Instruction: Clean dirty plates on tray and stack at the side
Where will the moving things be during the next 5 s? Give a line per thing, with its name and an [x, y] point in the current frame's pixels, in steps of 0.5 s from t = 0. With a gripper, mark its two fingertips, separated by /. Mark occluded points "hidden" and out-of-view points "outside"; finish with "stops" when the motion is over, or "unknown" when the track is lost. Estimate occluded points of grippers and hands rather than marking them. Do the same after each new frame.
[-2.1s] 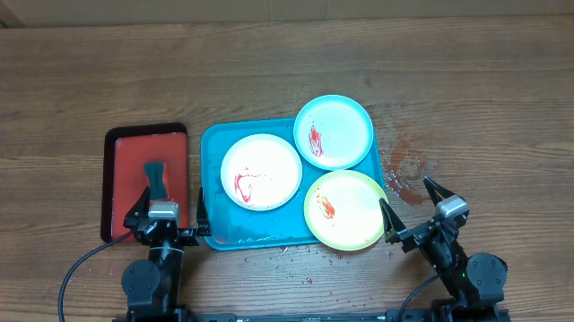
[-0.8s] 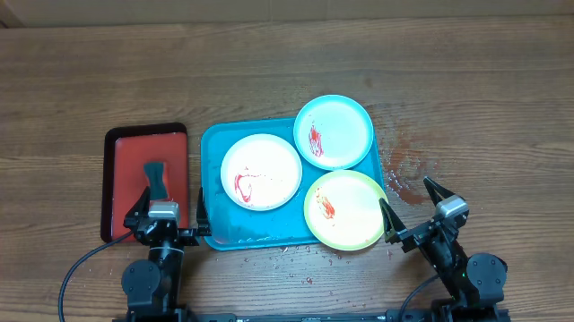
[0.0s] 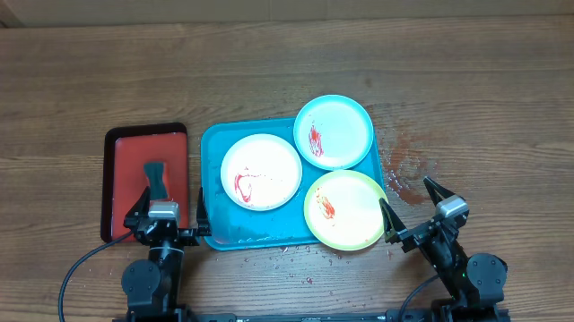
white plate: [261, 172] [261, 172] [261, 172] [261, 172] [261, 172] [259, 172] [255, 174] [250, 176] stops
robot's left gripper: [150, 189]/[200, 189] [152, 191]/[200, 190] [138, 183]/[192, 182] [140, 144]/[193, 139] [156, 144]/[192, 132] [122, 148]/[164, 133] [120, 144]/[157, 132] [133, 170]/[156, 163] [150, 189]/[165, 185] [145, 182]/[156, 180] [158, 186]/[158, 186]
robot's right gripper: [382, 199]/[424, 179] [381, 200]/[422, 180] [390, 179]/[434, 159] [385, 139]/[428, 135] [331, 143]/[354, 145] [301, 173]/[316, 174] [299, 171]/[300, 171] [289, 175]/[289, 175] stops

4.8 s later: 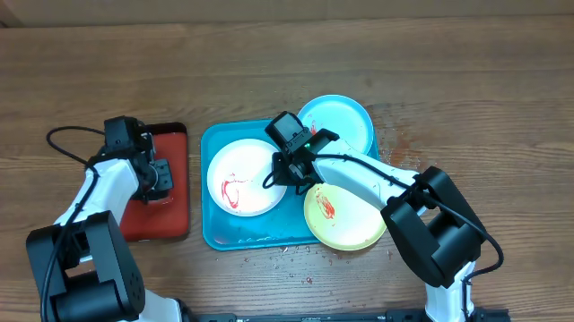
white plate: [248, 177] [246, 178] [244, 179] [245, 179] [245, 181] [245, 183] [245, 182] [244, 189] stops
pink sponge with dark green pad: [159, 182] [180, 171] [211, 167] [229, 186] [248, 183] [232, 191] [253, 173] [251, 184] [249, 179] [254, 187] [252, 196]
robot's left gripper: [152, 187]/[161, 185] [160, 187]/[160, 187] [211, 169]/[211, 169] [234, 184]/[235, 184] [248, 180]/[248, 180] [229, 190]/[229, 190] [255, 167]/[255, 167] [230, 185]/[231, 185] [265, 178]/[265, 178] [229, 186]/[229, 186] [271, 197]/[272, 197]
robot's right gripper: [289, 176]/[289, 176] [288, 175]/[289, 175] [285, 178]/[285, 178] [284, 179]/[284, 179] [284, 182]/[284, 182] [285, 185]/[285, 185] stops

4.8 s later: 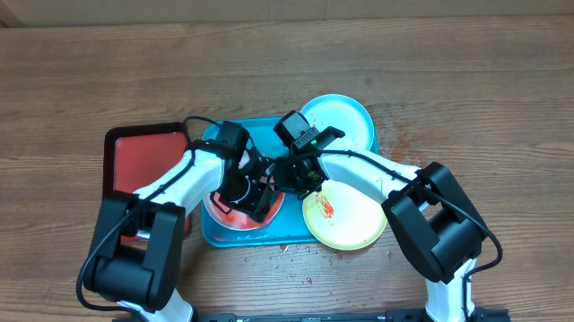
white plate: [244, 191] [244, 186] [244, 184] [252, 185] [263, 170] [261, 149] [259, 127] [254, 167] [252, 181] stops
pink sponge with dark green pad: [260, 202] [239, 188] [226, 166] [222, 129] [197, 114] [197, 115] [196, 116] [196, 118] [202, 126] [210, 139] [219, 151]
robot's left gripper: [267, 211]/[267, 211] [242, 170]/[243, 170] [230, 184]/[230, 184] [214, 108]/[214, 108] [196, 114]/[197, 114] [195, 116]/[196, 115] [195, 116]/[196, 115] [195, 117]/[196, 117] [195, 117]/[196, 117] [195, 117]/[196, 117] [214, 135]/[214, 135]
robot's right gripper: [284, 189]/[284, 189] [285, 183]/[285, 183] [285, 188]/[285, 188] [295, 190]/[295, 190] [309, 167]/[309, 167] [311, 145]/[311, 145] [308, 144]/[308, 144] [296, 175]/[296, 175] [273, 190]/[292, 189] [283, 180]/[293, 178] [292, 183]/[292, 183]

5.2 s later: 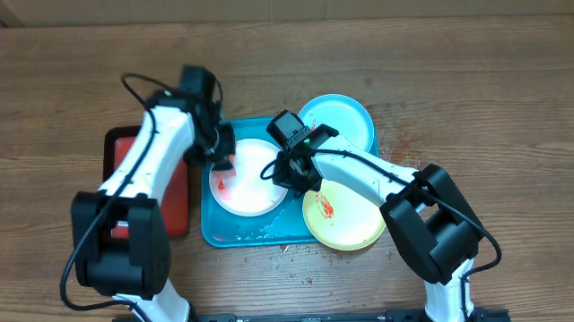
white plate: [249, 177] [249, 174] [249, 173] [248, 170] [249, 171] [251, 184] [253, 161] [255, 138] [260, 129] [307, 135] [405, 128]
pink sponge with dark green pad: [222, 157] [224, 174] [254, 186] [220, 168] [232, 140] [218, 97] [213, 96] [209, 95] [205, 95] [205, 97] [209, 109]
robot's left gripper: [223, 159]/[224, 159] [225, 173]/[225, 173] [255, 185]/[255, 185] [211, 171]/[211, 171] [232, 135]/[232, 135] [215, 96]/[215, 96] [203, 94]/[204, 94] [203, 94]/[203, 94] [203, 94]/[203, 94] [203, 94]/[203, 94] [209, 116]/[210, 116]
robot's right gripper: [292, 183]/[292, 183] [291, 183]/[291, 183] [291, 182]/[291, 182] [290, 181]/[290, 181] [291, 182]/[291, 182] [293, 183]/[293, 183] [298, 154]/[298, 154] [303, 141]/[303, 141] [305, 140]/[305, 140] [346, 153]/[346, 153] [470, 135]/[470, 135]

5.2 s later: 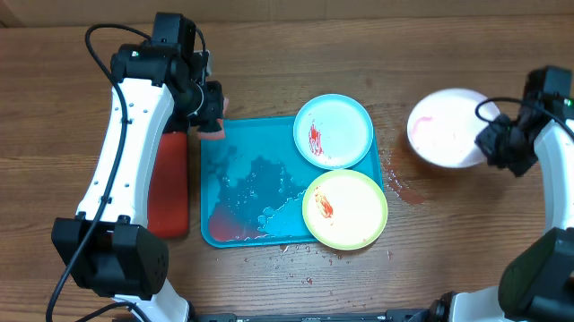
white plate: [454, 128] [431, 165] stops
yellow-green plate: [344, 209] [344, 209] [344, 209] [344, 209] [324, 203] [289, 194] [261, 187] [263, 193] [271, 191] stops
pink sponge with dark green pad: [213, 116] [227, 115] [225, 115] [200, 131] [198, 128] [198, 128] [199, 128] [200, 130] [218, 155] [240, 170] [255, 175]
robot's left gripper: [213, 117]/[213, 117] [226, 115]/[226, 115] [224, 117]/[224, 117] [197, 127]/[197, 127] [197, 123]/[197, 123] [197, 122]/[197, 122] [197, 123]/[197, 123] [201, 126]/[201, 126] [216, 154]/[216, 154] [247, 168]/[247, 168] [254, 176]/[254, 176]
robot's right gripper: [486, 158]/[486, 158] [456, 188]/[466, 198] [408, 183]/[422, 191] [382, 215]/[394, 218] [386, 224]/[386, 224] [350, 207]/[350, 207] [304, 202]/[304, 202] [305, 189]/[317, 192] [311, 192]/[311, 193] stops

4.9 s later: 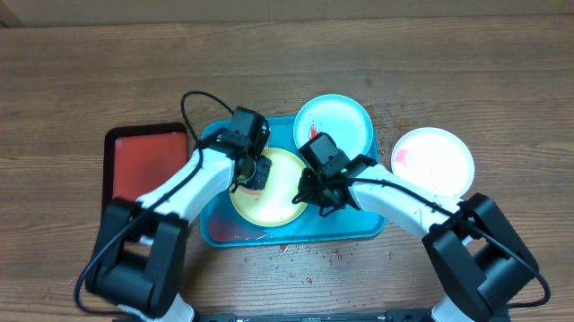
pink sponge with dark green pad: [255, 176] [255, 171] [255, 167] [256, 173] [271, 181] [251, 176] [271, 187] [258, 181] [245, 174] [237, 157] [235, 115]
robot's left gripper: [254, 175]/[254, 175] [275, 193]/[275, 193] [247, 165]/[247, 165] [259, 181]/[259, 181] [270, 179]/[270, 179] [242, 178]/[243, 178] [276, 193]/[276, 193] [254, 182]/[254, 182] [230, 175]/[230, 175] [232, 152]/[232, 152] [235, 111]/[235, 111]

